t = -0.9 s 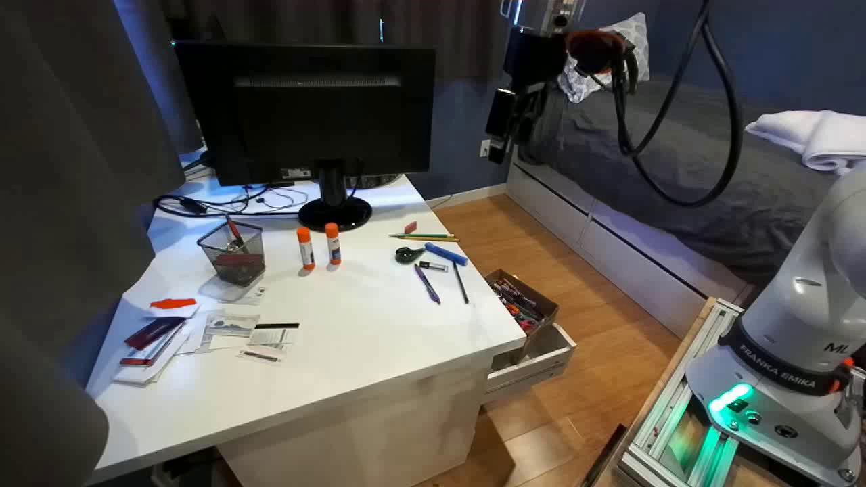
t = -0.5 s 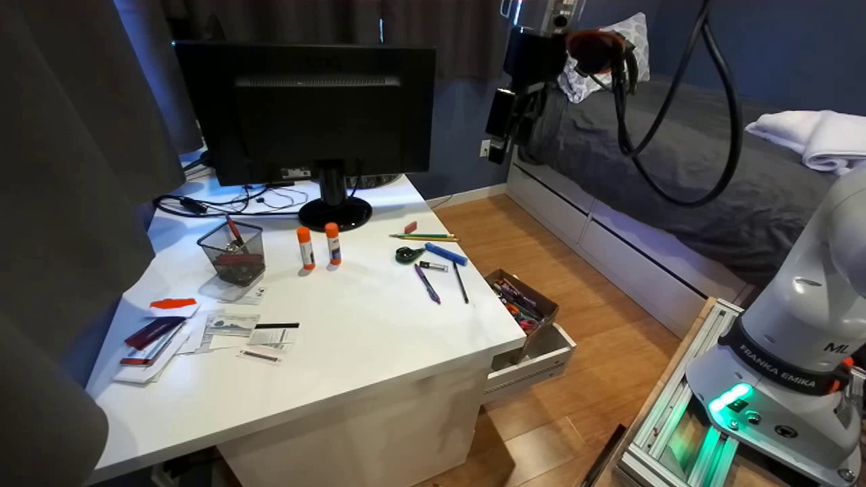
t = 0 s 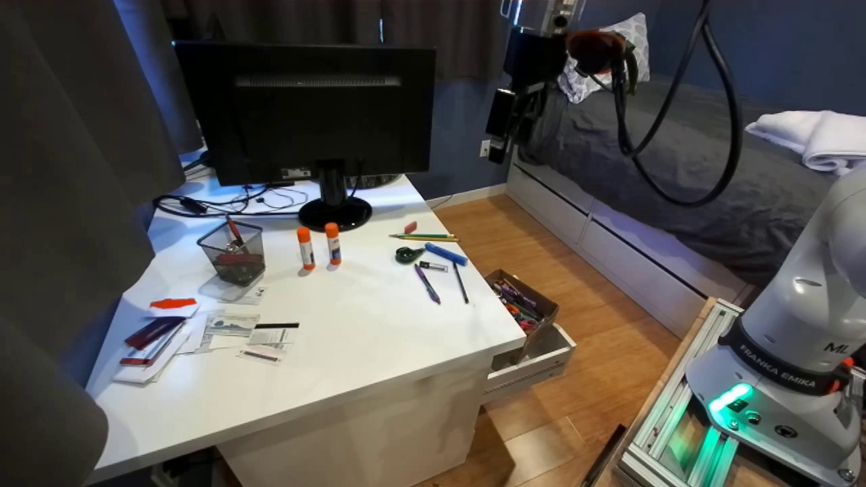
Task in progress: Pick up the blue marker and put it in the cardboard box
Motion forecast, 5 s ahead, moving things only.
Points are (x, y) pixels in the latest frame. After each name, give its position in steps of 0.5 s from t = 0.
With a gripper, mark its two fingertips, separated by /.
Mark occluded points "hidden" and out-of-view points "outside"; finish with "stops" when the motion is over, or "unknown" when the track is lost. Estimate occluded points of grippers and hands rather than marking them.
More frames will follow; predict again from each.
blue marker: (445, 253) (445, 253) (445, 253) (445, 253) (445, 253) (445, 253) (445, 253) (445, 253) (445, 253) (448, 249) (468, 221)
gripper: (520, 144)/(496, 160) (521, 161)/(496, 175) (511, 190)/(487, 204) (493, 204)/(469, 218) (484, 215)/(460, 228) (481, 219)/(458, 232) (468, 242)/(445, 256) (454, 246)/(436, 256) (446, 251)/(437, 256) (444, 251)/(440, 253) (464, 220)/(459, 223)

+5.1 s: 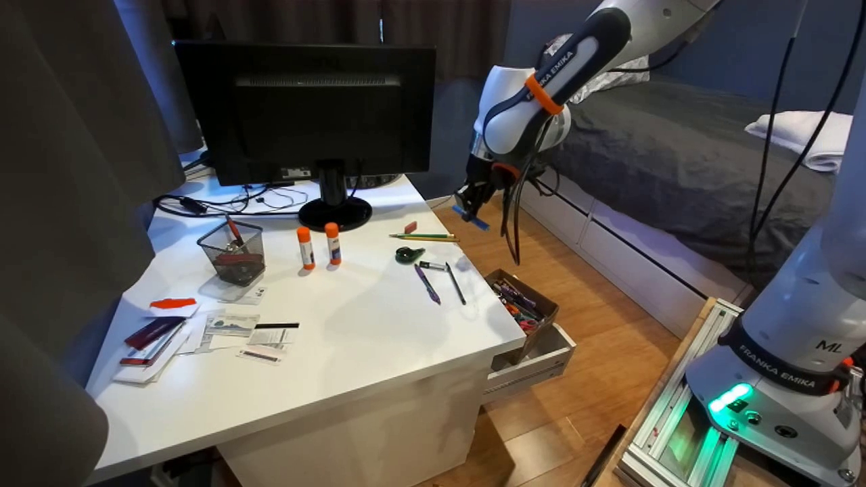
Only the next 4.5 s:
blue marker: (471, 218) (518, 220) (536, 260) (526, 285) (518, 293) stops
gripper: (470, 217)/(465, 219) (520, 219)/(515, 221) (535, 257)/(530, 260) (530, 283)/(525, 286) (522, 281)/(507, 287) (498, 255)/(474, 264) (492, 248)/(466, 255) (490, 251)/(463, 259) (489, 257)/(461, 264) (468, 268)/(438, 275)

